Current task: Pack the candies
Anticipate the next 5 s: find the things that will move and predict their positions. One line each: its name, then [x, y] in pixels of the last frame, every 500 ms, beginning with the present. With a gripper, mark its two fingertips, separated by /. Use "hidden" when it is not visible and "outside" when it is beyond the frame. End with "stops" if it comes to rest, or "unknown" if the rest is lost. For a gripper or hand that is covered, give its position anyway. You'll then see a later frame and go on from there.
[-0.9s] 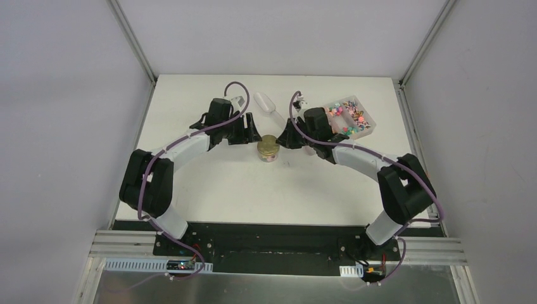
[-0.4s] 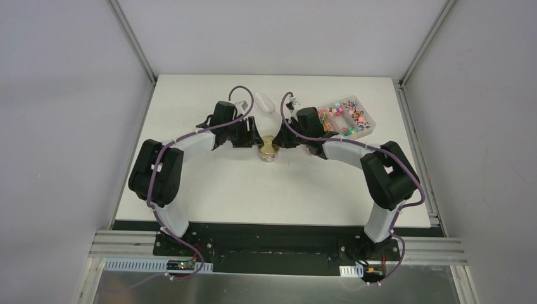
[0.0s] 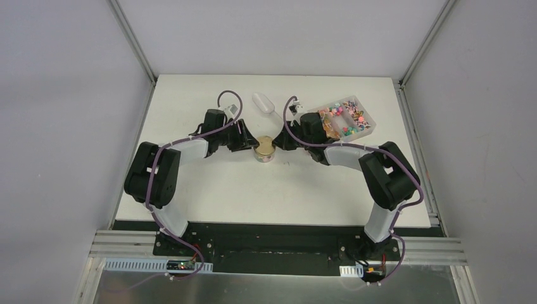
robot's left gripper: [249, 148]/[256, 146] [250, 150]/[258, 147] [253, 150]/[254, 149] [248, 150]/[256, 146] [252, 160]/[258, 157] [253, 156]/[260, 153] [255, 157]/[259, 156] [254, 155]/[259, 153] [253, 148]/[263, 145] [236, 114]/[254, 118] [211, 119]/[233, 124]
robot's right gripper: [273, 143]/[273, 143] [272, 143]/[272, 143] [272, 145]/[272, 145] [269, 146]/[269, 146] [267, 152]/[267, 152] [266, 151]/[266, 151] [266, 154]/[266, 154] [267, 153]/[268, 153] [270, 139]/[282, 138] [300, 115]/[324, 111] [320, 127]/[345, 123]

